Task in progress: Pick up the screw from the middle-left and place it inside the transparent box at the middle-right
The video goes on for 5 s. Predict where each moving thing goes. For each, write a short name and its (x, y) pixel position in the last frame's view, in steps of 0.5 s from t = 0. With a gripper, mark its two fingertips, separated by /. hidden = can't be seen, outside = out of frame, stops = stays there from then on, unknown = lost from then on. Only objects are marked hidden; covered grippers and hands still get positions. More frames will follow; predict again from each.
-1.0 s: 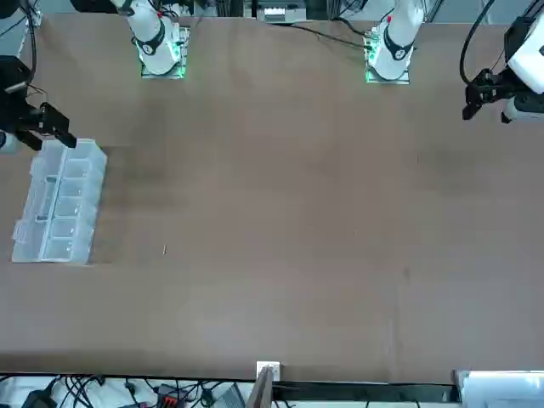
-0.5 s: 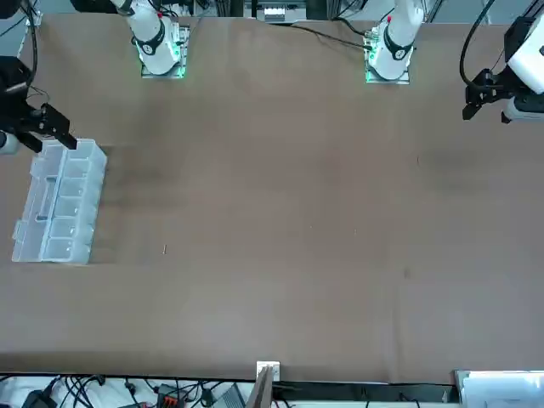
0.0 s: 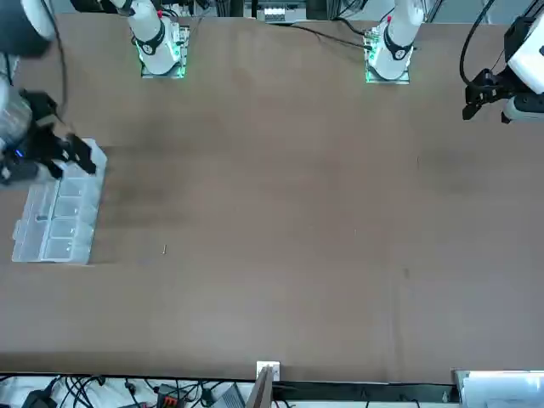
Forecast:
left gripper: (94, 172)/(60, 177) (130, 230)/(104, 236) (149, 240)/(123, 245) (167, 250)/(143, 253) (172, 252)/(150, 255) (174, 251)/(154, 254) (173, 250)/(157, 253) (169, 250)/(162, 253) (164, 249)/(160, 254) (152, 250)/(148, 255) (111, 239)/(107, 244)

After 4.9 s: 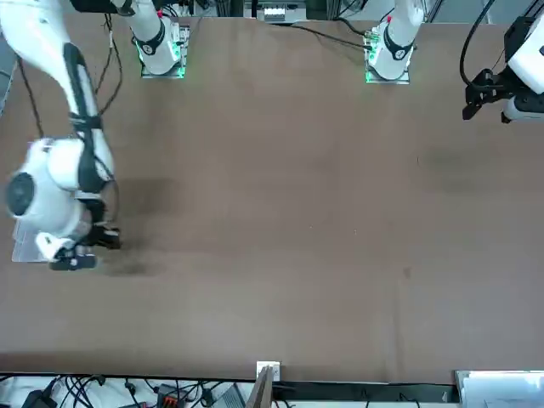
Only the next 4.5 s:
small metal screw: hidden (82, 229) (64, 216) (66, 212) hidden hidden hidden hidden hidden hidden
left gripper: (120, 243)/(116, 247) (83, 228)/(80, 232) (65, 214)/(61, 218) (67, 210)/(61, 215) (71, 207)/(55, 215) (64, 208)/(39, 220) (63, 203)/(32, 212) (69, 180)/(35, 187) (76, 152)/(40, 157) (81, 131)/(44, 134)

